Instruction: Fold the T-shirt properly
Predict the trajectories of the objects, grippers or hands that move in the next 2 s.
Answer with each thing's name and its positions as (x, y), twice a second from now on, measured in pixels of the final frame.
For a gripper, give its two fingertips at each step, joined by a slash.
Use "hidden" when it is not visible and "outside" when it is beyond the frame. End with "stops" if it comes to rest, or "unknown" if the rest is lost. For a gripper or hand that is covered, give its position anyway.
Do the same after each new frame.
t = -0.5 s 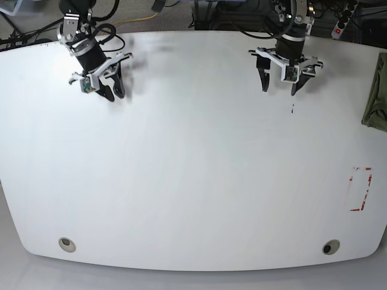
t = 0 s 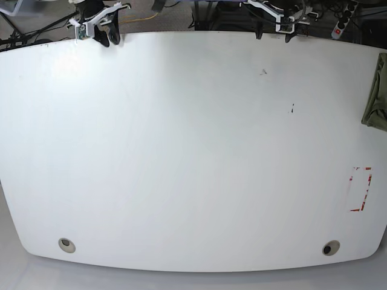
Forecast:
robot's left gripper: (286, 37)/(262, 34) outside outside outside (281, 6)/(264, 5)
robot's right gripper: (114, 42)/(106, 44) outside outside (141, 1)/outside (141, 7)/(135, 7)

